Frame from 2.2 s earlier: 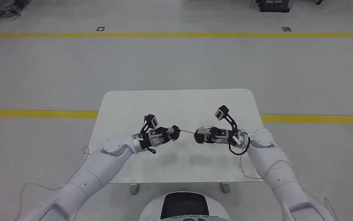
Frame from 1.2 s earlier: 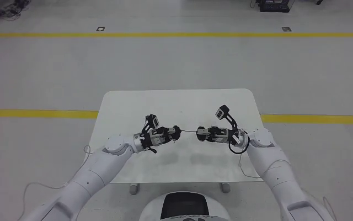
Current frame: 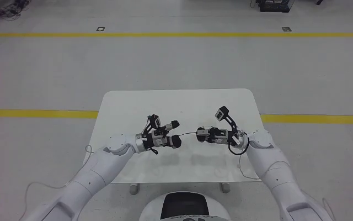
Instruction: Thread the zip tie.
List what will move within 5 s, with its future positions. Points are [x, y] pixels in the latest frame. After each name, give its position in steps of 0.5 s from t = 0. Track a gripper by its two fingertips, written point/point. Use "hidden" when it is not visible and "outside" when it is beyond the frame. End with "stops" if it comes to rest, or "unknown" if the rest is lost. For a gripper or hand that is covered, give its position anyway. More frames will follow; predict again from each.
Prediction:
black zip tie: [188, 133] [186, 135] [184, 136] [182, 136] [181, 137] [181, 137] [181, 139] stops
robot's left gripper: [180, 141]/[177, 122] [184, 145]/[182, 129] [186, 146]/[184, 130] [187, 146]/[186, 129] [187, 146]/[185, 129] [189, 142]/[189, 135] [189, 140]/[189, 137] [189, 141]/[189, 139] stops
robot's right gripper: [196, 133]/[196, 133] [195, 133]/[195, 134] [193, 136]/[193, 136] [191, 137]/[191, 137] [191, 136]/[190, 137] [190, 138]/[190, 138] [191, 140]/[191, 140] [190, 140]/[190, 141] stops

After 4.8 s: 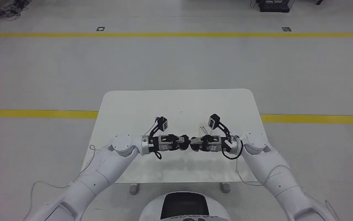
black zip tie: [180, 140] [180, 139] [179, 136] [178, 132] [179, 134] [179, 133] [179, 134] [179, 134] [178, 135] [176, 138] [174, 137]
robot's left gripper: [189, 141]/[189, 140] [189, 140]/[189, 140] [188, 137]/[188, 137] [186, 131]/[187, 131] [188, 132]/[188, 132] [185, 127]/[185, 127] [184, 127]/[185, 127] [184, 126]/[184, 126] [187, 128]/[187, 128] [181, 133]/[182, 133] [181, 133]/[181, 133]
robot's right gripper: [189, 142]/[189, 143] [190, 138]/[189, 144] [201, 127]/[195, 146] [201, 127]/[195, 146] [201, 127]/[195, 146] [201, 127]/[195, 146] [201, 127]/[195, 146] [204, 120]/[204, 137] [203, 121]/[212, 136] [204, 117]/[220, 128] [206, 120]/[227, 125]

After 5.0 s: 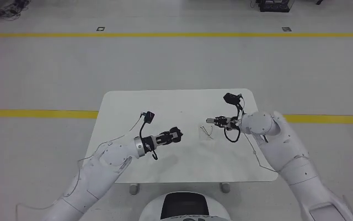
robot's right gripper: [206, 120]/[227, 125] [206, 125]/[229, 123] [204, 131]/[225, 120] [199, 131]/[219, 119] [199, 135]/[218, 120] [197, 135]/[217, 122] [197, 136]/[217, 124] [204, 133]/[211, 129] [204, 134]/[210, 131] [205, 133]/[209, 130] [207, 133]/[208, 132]

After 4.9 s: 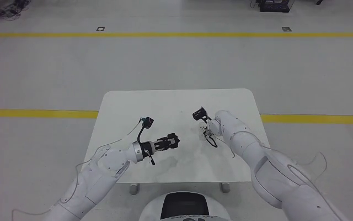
black zip tie: [172, 143] [172, 143] [172, 143] [172, 143] [172, 143] [172, 143] [172, 143] [172, 143] [175, 143] [179, 143] [178, 144]
black zip tie: [207, 133] [207, 133] [207, 133] [206, 129] [204, 124] [201, 121] [199, 122] [198, 125] [196, 126] stops
robot's left gripper: [178, 139]/[178, 139] [178, 139]/[178, 139] [178, 139]/[178, 139] [178, 139]/[178, 139] [178, 139]/[178, 139] [178, 139]/[178, 139] [178, 139]/[178, 139] [178, 139]/[178, 139] [185, 141]/[185, 141] [186, 137]/[186, 137] [182, 136]/[182, 136]
robot's right gripper: [206, 133]/[208, 132] [206, 133]/[208, 133] [207, 132]/[207, 132] [206, 128]/[206, 128] [203, 123]/[203, 123] [203, 121]/[203, 121] [196, 119]/[196, 118] [198, 124]/[198, 124] [194, 124]/[194, 124] [193, 127]/[193, 127] [196, 126]/[196, 126]

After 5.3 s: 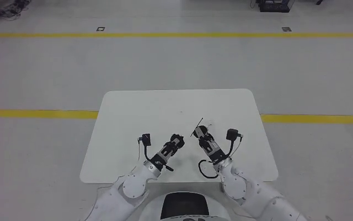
black zip tie: [196, 128] [195, 127] [193, 127] [192, 127] stops

